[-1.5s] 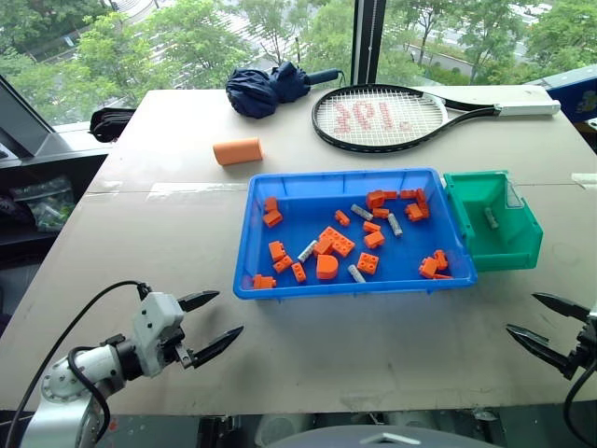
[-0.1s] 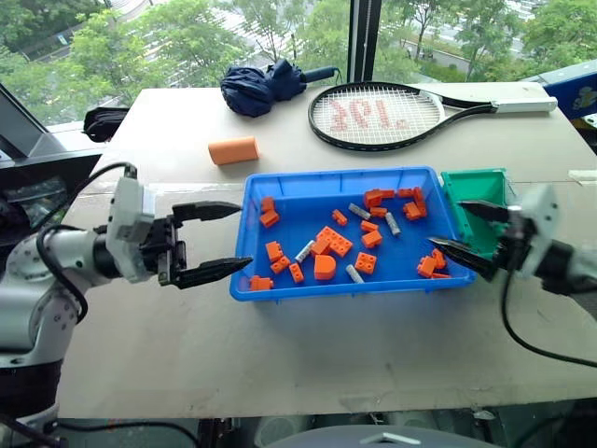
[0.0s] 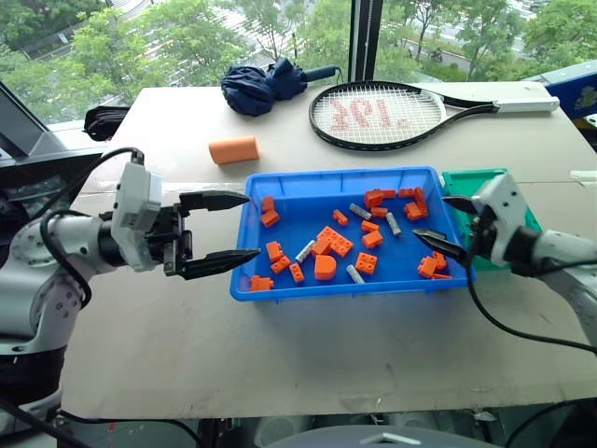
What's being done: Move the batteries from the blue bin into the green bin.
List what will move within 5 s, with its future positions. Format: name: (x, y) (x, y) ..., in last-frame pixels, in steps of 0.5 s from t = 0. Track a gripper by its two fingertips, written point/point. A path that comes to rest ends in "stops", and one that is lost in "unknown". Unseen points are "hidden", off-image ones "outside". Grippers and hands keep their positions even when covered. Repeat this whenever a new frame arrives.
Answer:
gray battery: (393, 223) (389, 221) (386, 219) (424, 204) (499, 185) (479, 220) hidden hidden hidden hidden hidden
left gripper: (250, 199)/(261, 251) (247, 196)/(255, 248) (243, 193)/(250, 246) (249, 188)/(254, 242) (264, 181)/(267, 237) (264, 182)/(267, 236) (249, 184)/(256, 234) (243, 185)/(252, 235) stops
right gripper: (441, 199)/(411, 231) (420, 206)/(400, 228) (398, 213)/(390, 225) (428, 204)/(424, 212) (508, 182)/(497, 191) (495, 183)/(458, 203) (383, 185)/(355, 208) (364, 188)/(336, 212) (360, 192)/(332, 218) (362, 195)/(338, 221) (361, 198)/(342, 218)

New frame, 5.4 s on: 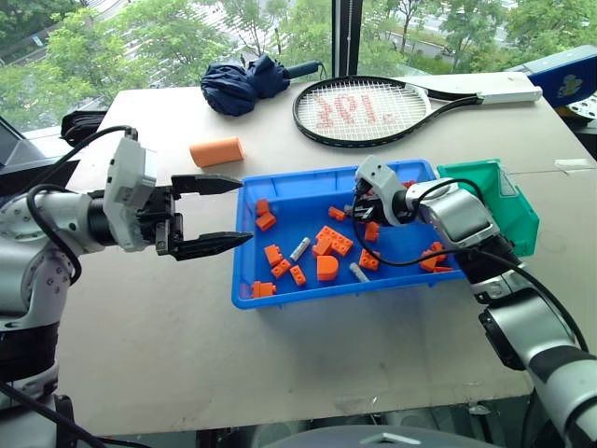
gray battery: (355, 211) (355, 212) (355, 212) (369, 193) (446, 195) (499, 220) (501, 234) (497, 236) hidden hidden hidden
orange brick: (372, 231) (371, 243) (371, 243) (372, 243) (372, 243) (372, 243) (374, 243) (372, 243) (371, 243) hidden hidden
left gripper: (243, 185)/(254, 236) (243, 185)/(254, 236) (243, 180)/(254, 231) (245, 179)/(254, 230) (257, 175)/(263, 229) (265, 178)/(268, 233) (255, 189)/(258, 243) (254, 192)/(258, 245) (254, 191)/(258, 244) (254, 188)/(258, 242) (254, 186)/(258, 240)
right gripper: (358, 205)/(349, 215) (360, 205)/(353, 214) (358, 209)/(350, 218) (372, 191)/(365, 199) (448, 195)/(442, 204) (488, 209)/(478, 221) (430, 192)/(408, 224) (373, 209)/(370, 255) (354, 216)/(356, 262) (357, 230)/(357, 264) (362, 247)/(361, 268)

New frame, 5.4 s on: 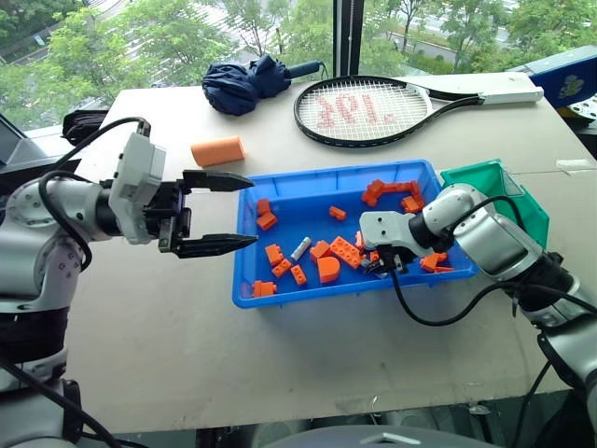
gray battery: (374, 269) (376, 267) (379, 264) (379, 259) (376, 250) (375, 245) (374, 244) (435, 206) (488, 198) (499, 214) (501, 220)
long orange brick: (347, 252) (325, 240) (297, 226) (281, 217) (280, 216) (280, 216) (280, 216) (282, 215) (282, 215) (284, 214) (288, 214)
square orange brick: (376, 255) (358, 244) (336, 231) (316, 222) (308, 221) (308, 221) (308, 221) (310, 221) (310, 221) (312, 220) (315, 219)
small orange brick: (360, 240) (340, 233) (314, 224) (297, 213) (295, 208) (295, 208) (296, 208) (298, 208) (297, 208) (300, 208) (304, 207)
left gripper: (255, 184)/(258, 238) (254, 181)/(258, 236) (254, 181)/(258, 235) (255, 180)/(258, 235) (255, 179)/(258, 235) (255, 184)/(257, 239) (254, 189)/(255, 245) (258, 186)/(260, 242) (263, 183)/(264, 239) (269, 188)/(271, 241) (285, 199)/(291, 248)
right gripper: (367, 260)/(364, 271) (368, 259)/(365, 269) (370, 258)/(368, 267) (370, 256)/(369, 264) (374, 242)/(377, 262) (371, 231)/(375, 258) (370, 234)/(371, 251) (435, 202)/(432, 212) (492, 186)/(479, 206) (490, 190)/(468, 225) (485, 207)/(462, 250)

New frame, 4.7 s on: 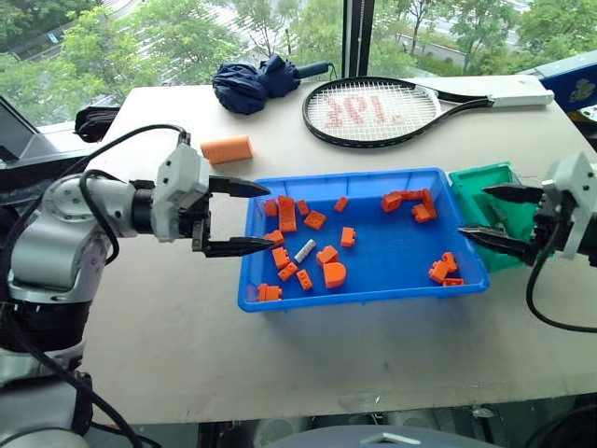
gray battery: (305, 250) (307, 249) (310, 249) (310, 247) (312, 245) (337, 240) (362, 235) (379, 231) (384, 238) (399, 232) (441, 202)
left gripper: (271, 191)/(275, 244) (295, 204)/(301, 250) (306, 213)/(314, 251) (312, 230)/(314, 254) (314, 240)/(318, 248) (351, 219)/(354, 237) (387, 199)/(390, 226) (410, 157)/(414, 196) (276, 211)/(282, 251) (255, 216)/(267, 259) (271, 197)/(285, 244)
right gripper: (481, 189)/(457, 230) (488, 218)/(465, 264) (486, 227)/(464, 274) (487, 245)/(464, 294) (493, 245)/(467, 297) (500, 238)/(473, 287) (507, 231)/(479, 278) (494, 217)/(467, 258) (403, 206)/(390, 244) (404, 210)/(395, 240) (444, 195)/(438, 208)

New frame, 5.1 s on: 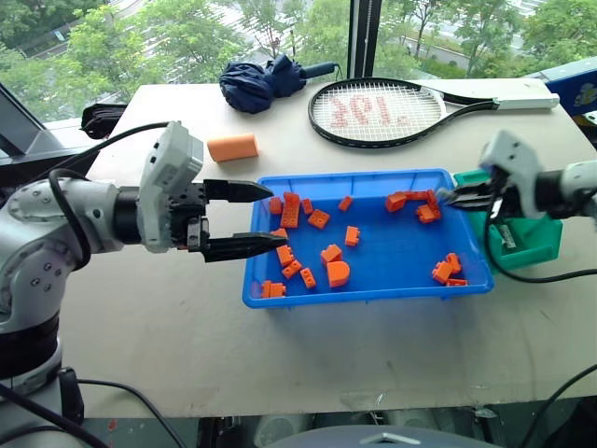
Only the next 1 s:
gray battery: (450, 196) (507, 198) (491, 214)
left gripper: (274, 193)/(288, 241) (286, 179)/(299, 224) (246, 203)/(262, 242)
right gripper: (451, 192)/(447, 202) (512, 193)/(504, 205) (518, 203)/(487, 236)

